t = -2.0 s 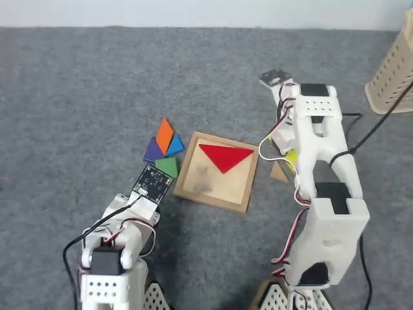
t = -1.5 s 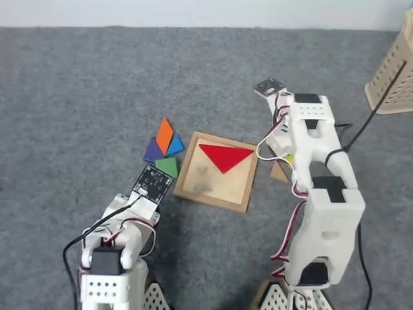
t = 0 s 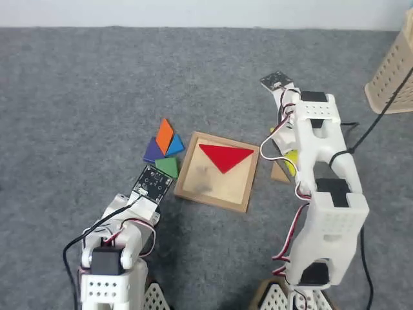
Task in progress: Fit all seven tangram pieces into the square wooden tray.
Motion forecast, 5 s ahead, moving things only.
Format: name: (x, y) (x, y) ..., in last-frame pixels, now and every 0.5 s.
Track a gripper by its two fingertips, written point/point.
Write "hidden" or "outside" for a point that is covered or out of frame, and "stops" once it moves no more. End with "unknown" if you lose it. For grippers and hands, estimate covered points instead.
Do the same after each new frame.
large yellow triangle: (290, 149) (290, 149) (290, 149) (288, 148) (285, 146) (281, 146) (278, 147) (277, 147) (272, 146) stops
right gripper: (281, 153)/(301, 141) (281, 154)/(301, 142) (278, 158)/(299, 145) (278, 158)/(299, 144) (277, 157)/(297, 143) (276, 154)/(295, 140) (273, 152)/(292, 139) (269, 157)/(289, 143) (267, 169)/(286, 153) (266, 154)/(285, 139) (267, 160)/(283, 142)

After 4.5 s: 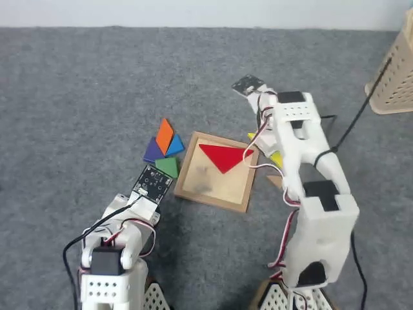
right gripper: (266, 154)/(285, 139) (267, 160)/(283, 142) (266, 156)/(283, 140) (264, 156)/(282, 140) (264, 154)/(282, 138) (264, 152)/(284, 137) (265, 150)/(283, 135) (264, 151)/(283, 136) (264, 152)/(282, 137) (265, 150)/(284, 135) (267, 146)/(285, 131)

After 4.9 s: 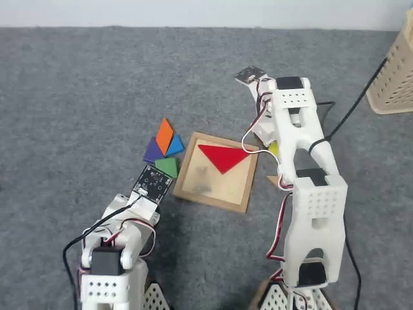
right gripper: (266, 146)/(284, 131) (270, 145)/(288, 130) (273, 146)/(290, 131) (272, 149)/(289, 133) (269, 152)/(286, 136) (266, 157)/(283, 140) (264, 159)/(281, 143) (264, 158)/(282, 142) (266, 155)/(284, 140) (268, 152)/(286, 137) (277, 148)/(295, 135)

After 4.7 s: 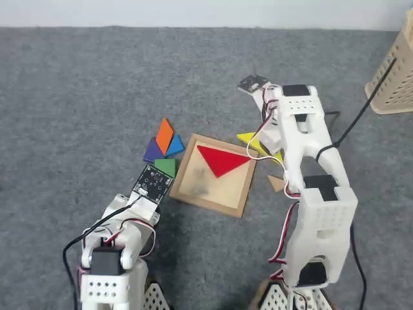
large yellow triangle: (266, 143) (268, 144) (270, 145) (271, 146) (270, 145) (286, 154) (299, 161) (301, 164) (303, 167) stops
right gripper: (269, 151)/(286, 136) (282, 145)/(300, 134) (295, 139)/(314, 132) (296, 134)/(315, 128) (258, 133)/(278, 123) (275, 141)/(296, 134) (288, 149)/(309, 144) (290, 156)/(311, 152) (291, 164)/(312, 159) stops

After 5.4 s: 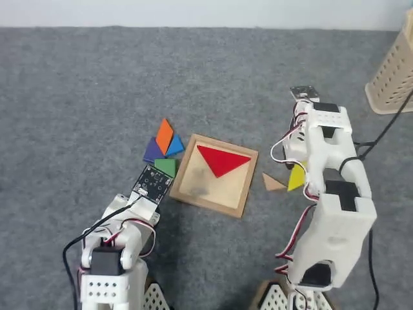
large yellow triangle: (303, 171) (299, 177) (297, 180) (299, 177) (302, 171) (303, 168) (295, 156) (258, 144) (233, 145) (229, 153) (226, 153)
right gripper: (290, 166)/(312, 161) (289, 165)/(311, 161) (286, 173)/(309, 169) (285, 181)/(307, 177) (286, 180)/(306, 176) (288, 178)/(303, 175) (284, 163)/(295, 160) (253, 150)/(261, 146) (230, 152)/(238, 148) (225, 160)/(233, 156) (222, 160)/(230, 156)

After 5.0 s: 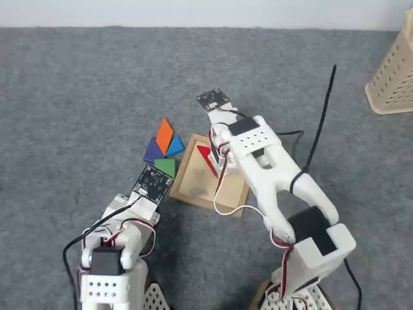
large yellow triangle: (226, 153) (211, 167) (205, 173) (206, 172) (202, 171) (198, 170) stops
right gripper: (222, 160)/(230, 156) (208, 166)/(219, 160) (208, 165)/(219, 159) (216, 158)/(226, 154) (214, 157)/(223, 153) (210, 157)/(218, 153) (208, 157)/(216, 153) (208, 157)/(216, 153) (219, 149)/(226, 145) (237, 155)/(245, 152) (243, 168)/(250, 165)

